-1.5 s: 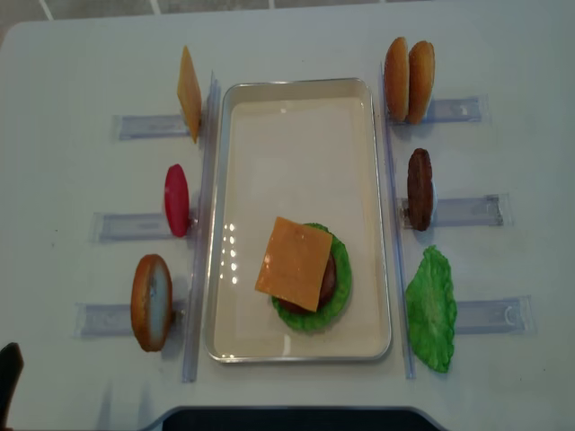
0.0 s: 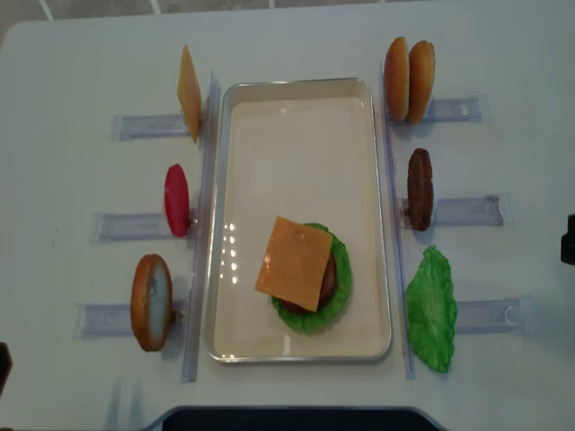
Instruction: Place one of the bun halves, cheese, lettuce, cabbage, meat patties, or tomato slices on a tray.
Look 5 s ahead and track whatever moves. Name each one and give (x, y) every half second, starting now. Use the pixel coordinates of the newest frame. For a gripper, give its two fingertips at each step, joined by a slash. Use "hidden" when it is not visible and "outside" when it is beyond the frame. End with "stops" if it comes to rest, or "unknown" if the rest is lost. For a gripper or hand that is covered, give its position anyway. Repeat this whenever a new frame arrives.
sesame top bun half: (397, 79) (397, 79) (397, 79) (397, 79) (397, 79) (397, 79) (397, 79) (397, 79) (397, 79) (398, 55) (390, 95)
right black gripper: outside (550, 135)/(573, 139) (522, 69)/(562, 74) (466, 49)/(504, 53) (410, 29)/(447, 32) (399, 46)/(436, 47) (389, 62)/(426, 62) (379, 79)/(416, 77) (386, 82)/(412, 80) (391, 54)/(413, 54) (385, 93)/(404, 95)

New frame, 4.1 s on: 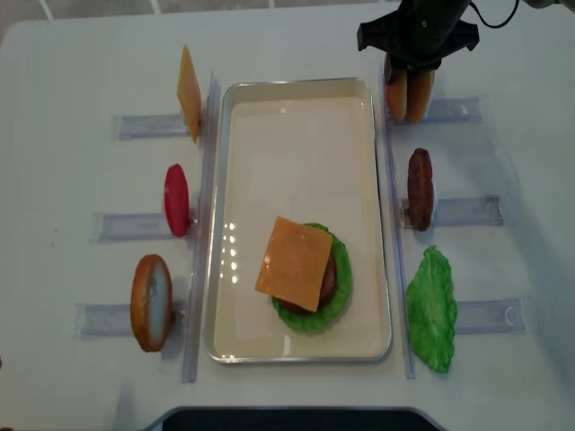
sesame top bun half: (397, 79) (399, 47) (386, 119) (370, 216) (346, 277) (312, 282) (290, 276) (277, 263) (286, 246) (283, 261) (286, 259)
right black gripper: (388, 83)/(411, 80) (392, 45)/(414, 46) (382, 117)/(399, 119) (368, 215)/(379, 220) (346, 276)/(353, 282) (312, 280)/(320, 286) (290, 271)/(300, 278) (277, 256)/(287, 263) (287, 239)/(296, 247) (286, 252)/(296, 259) (287, 249)/(297, 256)

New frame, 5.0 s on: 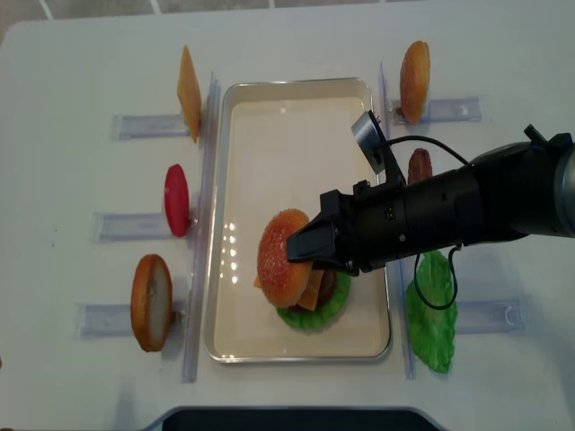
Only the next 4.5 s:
sesame top bun half: (286, 259) (290, 259) (297, 262) stops
right black gripper: (287, 249)/(297, 256) (289, 247)/(301, 256) (307, 237)/(329, 251) (334, 215)/(362, 229) (448, 172)/(467, 183) outside outside outside outside outside

